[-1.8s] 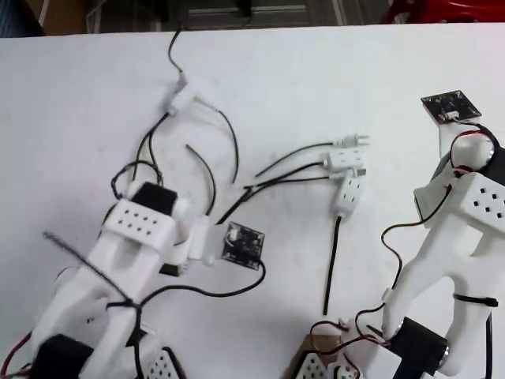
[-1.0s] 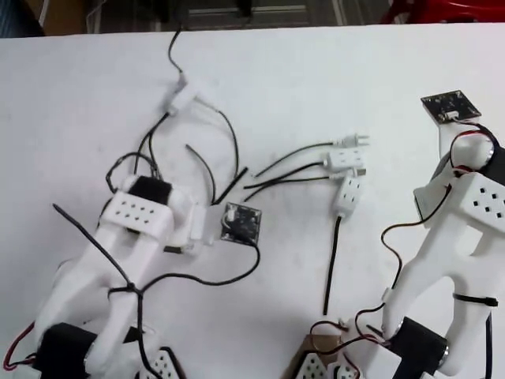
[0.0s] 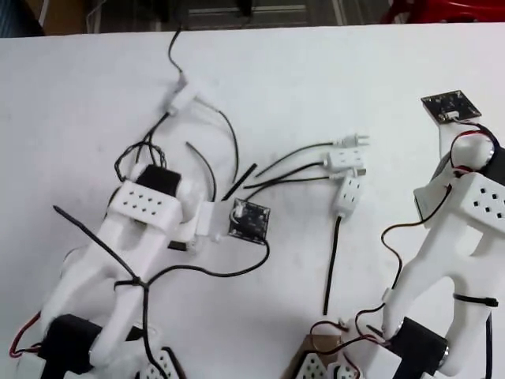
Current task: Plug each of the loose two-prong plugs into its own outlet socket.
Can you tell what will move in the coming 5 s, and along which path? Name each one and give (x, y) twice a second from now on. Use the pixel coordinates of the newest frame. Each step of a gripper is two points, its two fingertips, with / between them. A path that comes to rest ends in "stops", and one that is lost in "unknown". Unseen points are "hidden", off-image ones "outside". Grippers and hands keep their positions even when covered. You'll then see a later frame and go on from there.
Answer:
white two-prong plug with black cord: (204, 223) (204, 223) (203, 223) (198, 225) (199, 221) (208, 204) (221, 209) (234, 230) (231, 238) (196, 179) (177, 122)
white outlet socket with black cord: (204, 220) (203, 221) (203, 225) (204, 228) (207, 223) (204, 224) (209, 226) (223, 228) (218, 228) (184, 173) (163, 125)
left gripper: (197, 213)/(191, 241) (197, 214)/(191, 241) (197, 217)/(191, 242) (197, 220)/(191, 243) (200, 217)/(194, 239) (204, 201)/(201, 223) (208, 204)/(214, 221) (213, 222)/(230, 231) (206, 227)/(226, 233) (173, 177)/(194, 173) (153, 130)/(172, 119)
right gripper: (423, 197)/(440, 205) (423, 197)/(440, 205) (423, 197)/(440, 205) (423, 197)/(440, 205) (423, 197)/(440, 205) (423, 197)/(440, 205) (419, 200)/(437, 207) (413, 203)/(431, 210) (410, 205)/(428, 212) stops

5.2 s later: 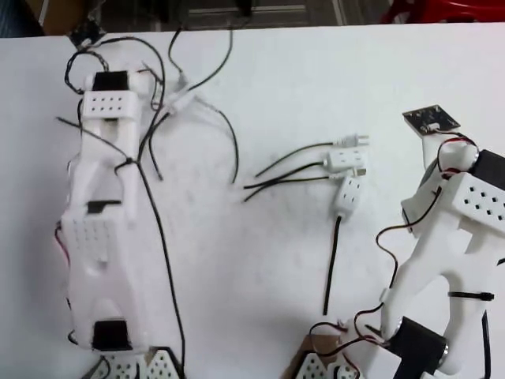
white outlet socket with straight black cord: (348, 196) (348, 196) hidden hidden hidden hidden hidden hidden (224, 237) (214, 246) (204, 255)
left gripper: (148, 112)/(166, 99) (140, 115)/(161, 95) (136, 117)/(158, 97) (137, 119)/(156, 103) (137, 119)/(156, 103) (123, 118)/(140, 101) (110, 118)/(125, 100) (103, 119)/(118, 100) (98, 120)/(113, 100) stops
right gripper: (411, 208)/(429, 215) (390, 205)/(411, 211) (355, 201)/(381, 204) (328, 199)/(358, 199) (334, 195)/(360, 197) (281, 208)/(302, 203) (239, 221)/(260, 211) (230, 225)/(251, 212) (231, 222)/(253, 210) (275, 198)/(297, 191) (318, 173)/(342, 173)

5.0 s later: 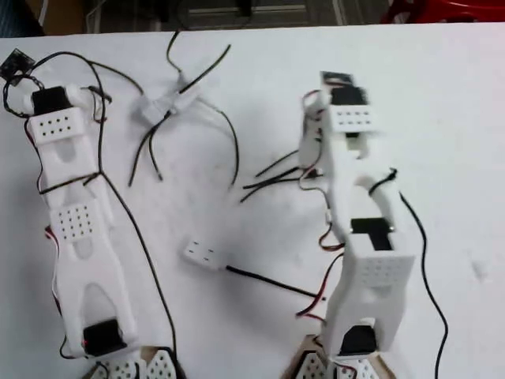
white two-prong plug with black cord: hidden (344, 171) hidden hidden hidden (317, 189) (317, 188) (318, 187) (320, 188) (322, 188) (321, 184)
right gripper: (318, 173)/(342, 173) (334, 164)/(355, 171) (334, 164)/(353, 173) (326, 170)/(343, 176) (318, 179)/(335, 181) (307, 186)/(326, 186) (306, 183)/(325, 184) (308, 182)/(326, 184) (310, 183)/(328, 187) stops

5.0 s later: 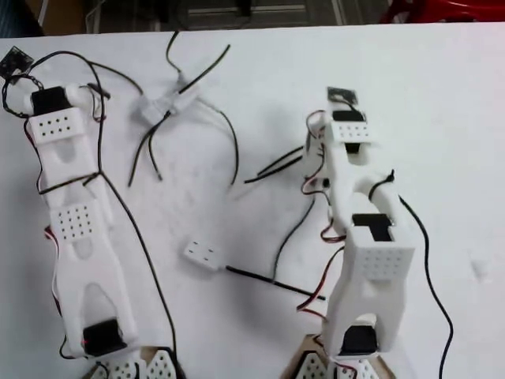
white two-prong plug with black cord: (321, 184) (279, 113) (279, 81) hidden hidden (319, 102) (353, 92) (387, 109) (409, 113) (405, 120) (379, 134)
left gripper: (98, 120)/(110, 98) (98, 120)/(110, 98) (98, 120)/(110, 98) (98, 120)/(110, 98) (108, 118)/(123, 97) (118, 117)/(137, 97) (133, 116)/(153, 96) (189, 100)/(226, 90) (230, 74)/(281, 74) (242, 77)/(299, 84) (242, 113)/(301, 132)
right gripper: (313, 182)/(330, 186) (271, 114)/(287, 111) (268, 76)/(286, 73) (273, 94)/(290, 88) (292, 99)/(309, 88) (312, 105)/(327, 89) (346, 92)/(364, 78) (381, 107)/(402, 96) (401, 108)/(423, 102) (397, 112)/(417, 109) (370, 128)/(388, 123)

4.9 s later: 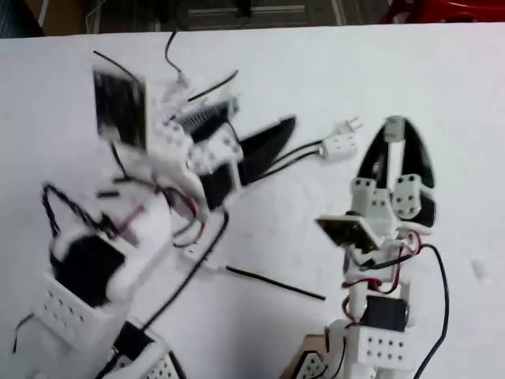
white two-prong plug with black cord: (395, 130) (316, 153) (308, 167) (290, 189) (298, 201) (303, 218) (304, 312) (294, 308) stops
left gripper: (236, 103)/(296, 118) (264, 153)/(322, 188) (281, 165)/(331, 205) (267, 153)/(322, 189) (265, 150)/(321, 189) (264, 151)/(322, 193) (247, 141)/(292, 164) (195, 126)/(237, 134) (175, 147)/(216, 149) (187, 180)/(229, 188) (212, 203)/(249, 222)
right gripper: (386, 122)/(405, 118) (305, 150)/(323, 141) (296, 163)/(316, 152) (279, 188)/(296, 177) (288, 203)/(307, 191) (294, 223)/(314, 208) (330, 237)/(338, 232) (321, 197)/(327, 194) (316, 184)/(322, 181) (323, 185)/(329, 182) (408, 192)/(415, 190)

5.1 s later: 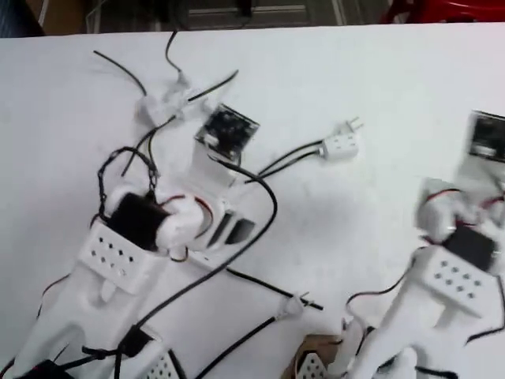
white two-prong plug with black cord: (293, 307) (293, 307) (293, 307) (294, 308) (295, 309) (297, 310) (301, 306) (306, 301) (306, 301) (306, 299) hidden
left gripper: (217, 208)/(253, 228) (263, 257)/(276, 296) (290, 284)/(301, 320) (291, 287)/(303, 320) (291, 290)/(305, 319) (291, 293)/(306, 319) (297, 289)/(313, 313) (305, 286)/(319, 306) (301, 291)/(312, 310) (303, 290)/(314, 308) (327, 279)/(338, 297)
right gripper: (428, 193)/(436, 192) (493, 228)/(500, 232) outside outside outside outside outside outside outside outside outside

